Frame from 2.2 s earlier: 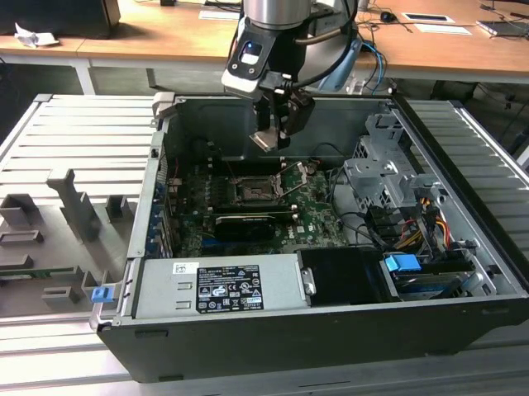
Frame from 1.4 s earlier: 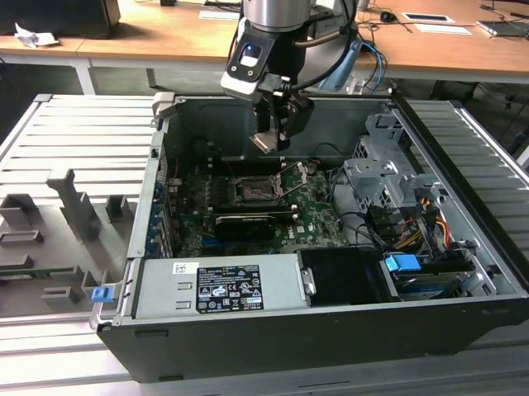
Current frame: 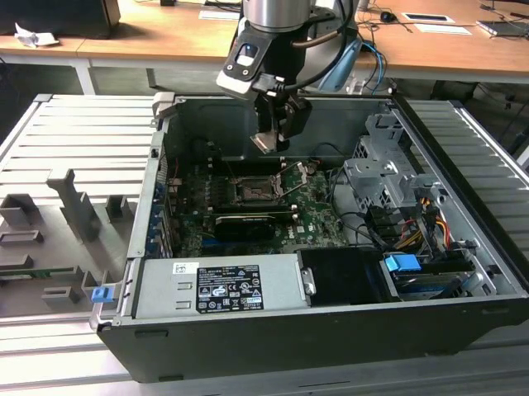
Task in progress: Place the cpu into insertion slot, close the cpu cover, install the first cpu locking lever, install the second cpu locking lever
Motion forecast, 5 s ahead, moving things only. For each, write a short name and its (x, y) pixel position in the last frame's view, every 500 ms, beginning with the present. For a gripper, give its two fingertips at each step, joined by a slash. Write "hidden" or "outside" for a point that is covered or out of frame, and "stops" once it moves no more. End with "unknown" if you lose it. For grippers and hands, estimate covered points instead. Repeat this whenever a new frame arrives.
gripper: (280, 153)/(266, 136) (280, 153)/(266, 136) (280, 153)/(266, 137) (279, 154)/(267, 137) (279, 155)/(268, 137) (279, 158)/(268, 140) (278, 159)/(269, 142) stops

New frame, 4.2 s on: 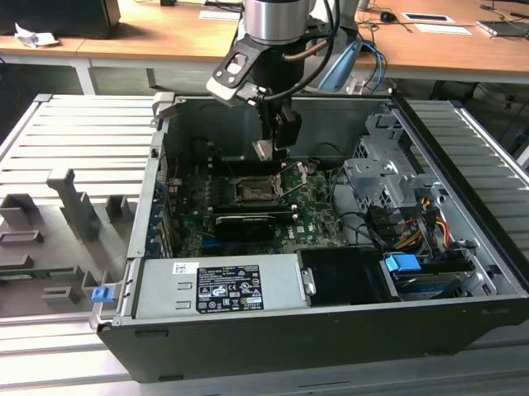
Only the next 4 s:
silver square CPU: (269, 149) (269, 150) (269, 151) (269, 152) (269, 153) (269, 156) (269, 159) stops
gripper: (278, 162)/(269, 144) (278, 162)/(269, 145) (277, 163)/(269, 146) (277, 164)/(268, 147) (277, 165)/(268, 148) (276, 167)/(270, 149) (275, 172)/(270, 154) stops

